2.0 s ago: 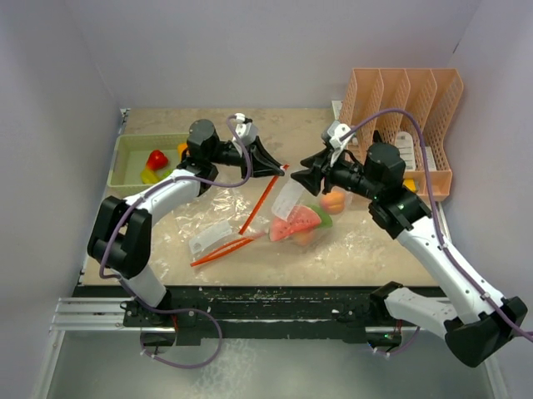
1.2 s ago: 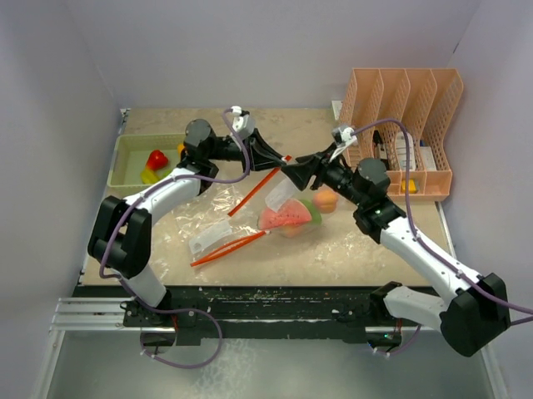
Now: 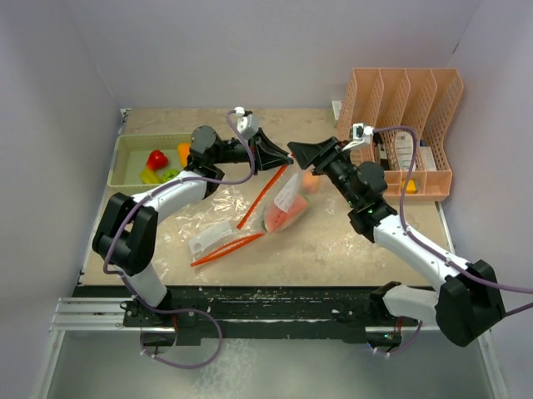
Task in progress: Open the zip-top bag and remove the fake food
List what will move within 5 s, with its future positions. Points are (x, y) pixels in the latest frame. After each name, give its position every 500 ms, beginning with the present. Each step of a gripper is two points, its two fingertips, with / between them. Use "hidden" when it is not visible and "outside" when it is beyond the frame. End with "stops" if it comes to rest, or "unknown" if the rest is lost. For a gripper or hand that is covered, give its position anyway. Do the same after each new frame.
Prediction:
clear zip-top bag with orange zipper: (281, 199) (283, 201) (284, 201) (286, 202) (288, 204) (284, 207) (284, 203) (295, 186) (308, 165) (298, 148) (295, 179)
fake watermelon slice: (285, 213) (286, 213) (287, 214) (290, 214) (290, 214) (290, 214) (288, 214) (295, 201) (306, 179) (299, 159) (294, 185)
fake peach: (310, 182) (309, 182) (310, 183) (311, 182) (311, 182) (310, 188) (313, 187) (321, 178) (324, 157) (309, 134) (305, 173)
fake peach: hidden hidden hidden hidden hidden hidden hidden hidden (305, 198) hidden (286, 204)
robot's left gripper: (293, 159)/(293, 159) (294, 161)/(294, 161) (294, 161)/(294, 161) (291, 168)/(291, 169) (287, 176)/(287, 176) (289, 169)/(289, 169) (290, 167)/(290, 167) (284, 174)/(284, 175) (275, 194)/(276, 195) (274, 181)/(275, 182) (275, 191)/(276, 191)
robot's right gripper: (290, 143)/(301, 144) (292, 146)/(292, 146) (293, 146)/(293, 146) (310, 135)/(310, 135) (304, 129)/(315, 130) (282, 160)/(288, 158) (290, 155)/(290, 155) (310, 137)/(310, 137) (319, 116)/(319, 116) (283, 87)/(283, 87) (290, 134)/(299, 136)

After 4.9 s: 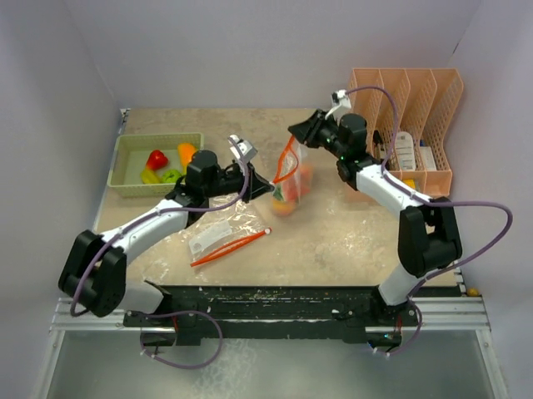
clear zip-top bag with orange zipper: (292, 177) (310, 187) (324, 187) (330, 196) (332, 197) (332, 197) (333, 194) (335, 190) (337, 191) (336, 192) (333, 195)
fake watermelon slice: (292, 184) (307, 195) (319, 198) (327, 204) stops
fake peach: (303, 173) (313, 172) (317, 171) (325, 173) (325, 173) (325, 173) (324, 173) (324, 174) (327, 175) (327, 175) hidden
fake peach: (284, 204) (295, 199) (302, 198) (306, 202) (305, 204) (304, 205) hidden hidden hidden hidden hidden
small green fake vegetable: hidden (295, 183) (306, 181) (312, 185) (311, 185) hidden hidden (308, 186) stops
robot's left gripper: (273, 185)/(274, 186) (290, 201)/(291, 202) (308, 206)/(311, 211) (298, 189)/(314, 204) (275, 158)/(300, 169) (289, 165)/(311, 174) (314, 199)/(334, 213) (328, 200)/(345, 214) (339, 206)/(340, 207) (336, 202)/(336, 202) (332, 202)/(332, 202)
robot's right gripper: (290, 128)/(294, 129) (324, 140)/(340, 143) (324, 182)/(325, 182) (334, 196)/(337, 197) (340, 197)/(357, 202) (342, 204)/(349, 206) (339, 197)/(339, 197) (341, 193)/(341, 193) (341, 192)/(342, 192) (353, 197)/(355, 198) (341, 196)/(342, 196)

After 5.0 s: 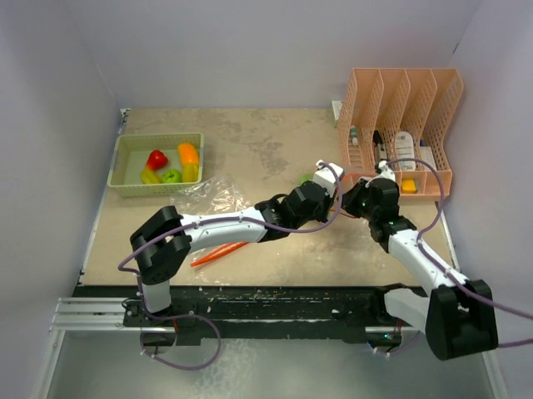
clear zip-top bag with orange zipper: (332, 195) (326, 196) (328, 196) (326, 196) (321, 194) (314, 193) (310, 192) (313, 196) (315, 197) (315, 195) (315, 192)
fake watermelon slice: (328, 201) (326, 201) (326, 201) (324, 201) (321, 201) (317, 201) (316, 201) (320, 201) (319, 202) (318, 199) (324, 189)
fake peach: hidden hidden hidden hidden (316, 172) (310, 172) (300, 171) hidden hidden (322, 178) (321, 175)
small green fake vegetable: (307, 182) (306, 180) (307, 184) (304, 182) (300, 181) (293, 182) (286, 185) hidden hidden (302, 182) (303, 180)
robot's left gripper: (332, 201)/(332, 201) (332, 201)/(332, 201) (334, 201)/(334, 201) (328, 204)/(328, 204) (326, 205)/(326, 205) (320, 206)/(320, 206) (324, 205)/(324, 205) (286, 186)/(303, 189) (284, 194)/(310, 200) (279, 179)/(305, 190) (288, 186)/(313, 193)
robot's right gripper: (338, 197)/(341, 199) (323, 194)/(337, 199) (325, 193)/(342, 200) (323, 196)/(323, 196) (320, 194)/(327, 198) (302, 196)/(311, 199) (315, 196)/(317, 196) (325, 197)/(328, 198) (323, 198)/(326, 199) (321, 196)/(325, 197) (327, 191)/(330, 192)

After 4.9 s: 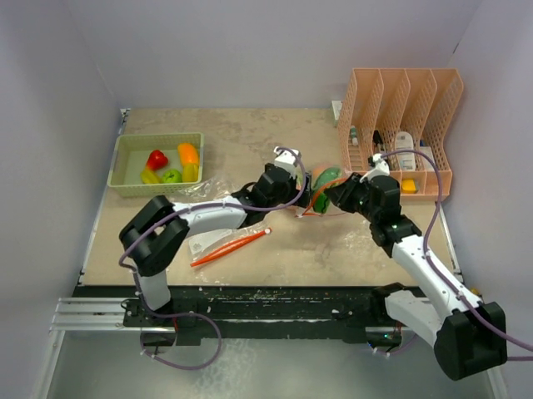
clear zip-top bag with orange zipper: (315, 192) (314, 191) (323, 197) (328, 195) stops
fake watermelon slice: (324, 190) (324, 187) (331, 170) (318, 156) (299, 159) (294, 165) (292, 168) (296, 165) (298, 167) (296, 172) (298, 174)
robot's left gripper: (287, 185)/(312, 193) (289, 192)/(313, 198) (290, 191)/(314, 197) (246, 166)/(272, 166) (246, 168)/(261, 169) (269, 165)/(278, 169) (285, 165)/(288, 166) (287, 163)/(287, 163) (289, 163)/(289, 163) (291, 169)/(297, 172) (294, 170)/(294, 170)
robot's right gripper: (327, 191)/(330, 192) (327, 187)/(331, 188) (334, 172)/(337, 173) (324, 157)/(327, 158) (301, 156)/(304, 156) (295, 167)/(297, 167) (297, 171)/(299, 171) (299, 171)/(301, 171) (301, 175)/(301, 175) (297, 179)/(298, 179) (299, 181)/(301, 181)

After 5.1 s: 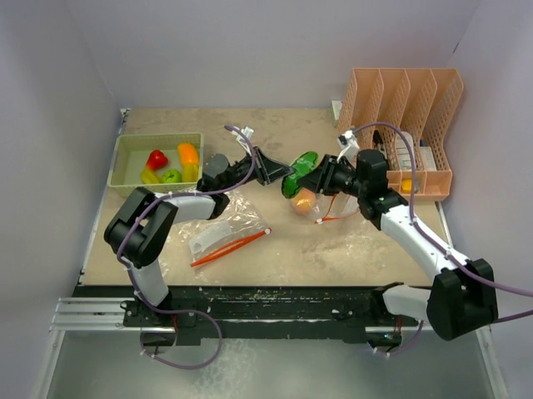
fake watermelon slice: (299, 174) (294, 172) (281, 169) (234, 162) (173, 157) (164, 162) (158, 163) stops
fake peach: (303, 201) (303, 201) (303, 201) (303, 201) (303, 201) (303, 201) (303, 201) (308, 203) (316, 204) (315, 204) (309, 204)
robot's left gripper: (294, 170)/(294, 170) (292, 169)/(292, 169) (287, 167)/(287, 167) (223, 141)/(224, 141) (161, 147)/(162, 147) (146, 149)/(166, 136) (242, 154)/(266, 152) (271, 181)/(291, 181) (290, 193)/(310, 191) (312, 195)/(312, 195) (302, 194)/(302, 194)
robot's right gripper: (297, 181)/(303, 181) (299, 177)/(313, 179) (302, 172)/(312, 173) (304, 172)/(315, 173) (303, 176)/(313, 177) (303, 179)/(314, 180) (337, 172)/(348, 174) (348, 188)/(348, 188) (330, 193)/(330, 193) (331, 196)/(331, 196) (337, 194)/(337, 194)

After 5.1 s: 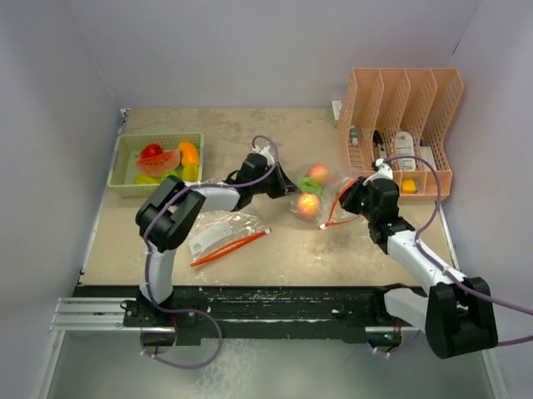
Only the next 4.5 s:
clear zip-top bag with orange zipper: (325, 195) (322, 188) (314, 194) (306, 208) (306, 207) (306, 207) (306, 207) (303, 207) (305, 207) (310, 204)
fake peach: (317, 175) (304, 166) (292, 173) (288, 192) (284, 193) (284, 193) (284, 193) (284, 193) (289, 193) (294, 193)
fake peach: (308, 204) (304, 194) (300, 199) (288, 212) (289, 216) (290, 217) (290, 218) (290, 218) (293, 218) (295, 217)
small green fake vegetable: (310, 186) (308, 185) (315, 207) (311, 216) (309, 206) (311, 206) (311, 206) (311, 207) (319, 206) (332, 196)
robot's left gripper: (299, 190)/(299, 190) (301, 179)/(301, 179) (298, 179)/(298, 179) (288, 192)/(288, 192) (284, 201)/(284, 201) (284, 202)/(284, 202) (283, 203)/(283, 203) (284, 204)/(284, 204) (282, 203)/(282, 203) (280, 205)/(280, 205)
robot's right gripper: (338, 193)/(338, 193) (325, 200)/(328, 201) (314, 197)/(322, 198) (305, 198)/(308, 196) (317, 201)/(323, 201) (337, 199)/(341, 200) (325, 207)/(331, 209) (304, 200)/(314, 201) (307, 202)/(315, 202) (333, 190)/(343, 191)

